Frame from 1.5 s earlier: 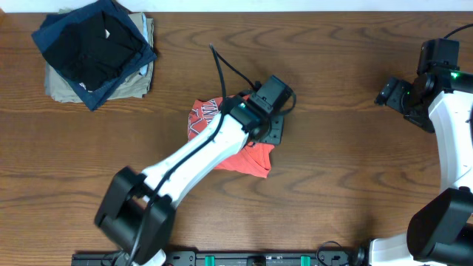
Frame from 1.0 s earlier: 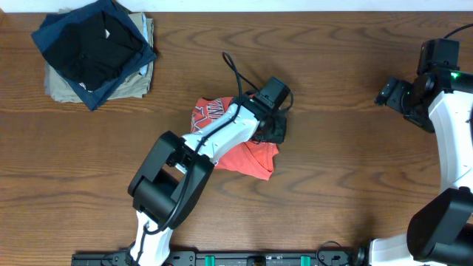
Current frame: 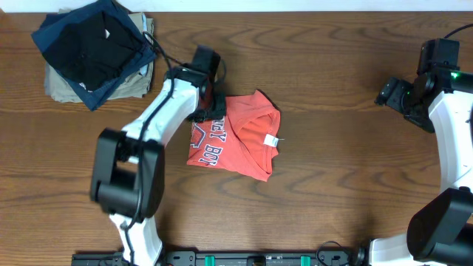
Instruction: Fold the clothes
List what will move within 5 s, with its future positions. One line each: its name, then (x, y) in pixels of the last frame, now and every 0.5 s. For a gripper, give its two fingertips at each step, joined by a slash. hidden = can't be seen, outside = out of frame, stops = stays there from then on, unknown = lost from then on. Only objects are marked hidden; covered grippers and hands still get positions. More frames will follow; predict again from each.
red printed T-shirt: (236, 136) (232, 137) (228, 138) (225, 139) (230, 138) (227, 129) (197, 90) (165, 49) (141, 33) (122, 31) (105, 39)
robot's left gripper: (210, 119)/(218, 118) (194, 131)/(202, 130) (145, 126)/(180, 115) (173, 155)/(200, 144) (189, 142)/(208, 133) (197, 131)/(198, 131) (167, 77)/(169, 77) (138, 45)/(139, 45) (109, 19)/(110, 19) (86, 17)/(88, 16) (61, 39)/(63, 39)

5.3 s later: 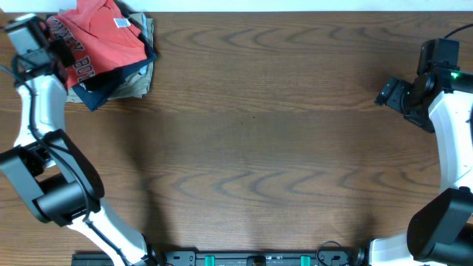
robot's left gripper: (32, 58)/(58, 48) (33, 28)/(40, 24) (64, 47)/(67, 45) (37, 49)/(68, 29) (61, 99)/(91, 71) (144, 172)/(174, 158) (150, 193)/(180, 179) (152, 155)/(186, 158) (146, 142)/(182, 150) (134, 150)/(171, 150) (133, 150)/(170, 150)

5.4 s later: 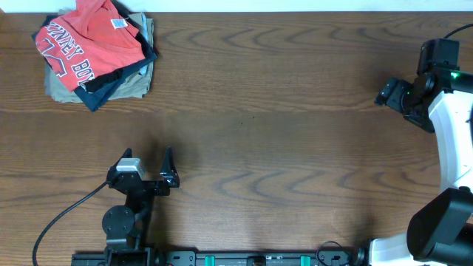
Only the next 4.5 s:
robot's right gripper: (384, 100)/(419, 119) (384, 99)/(420, 118) (380, 83)/(424, 101) (379, 116)/(422, 130) (340, 142)/(376, 139) (329, 150)/(365, 145) stops

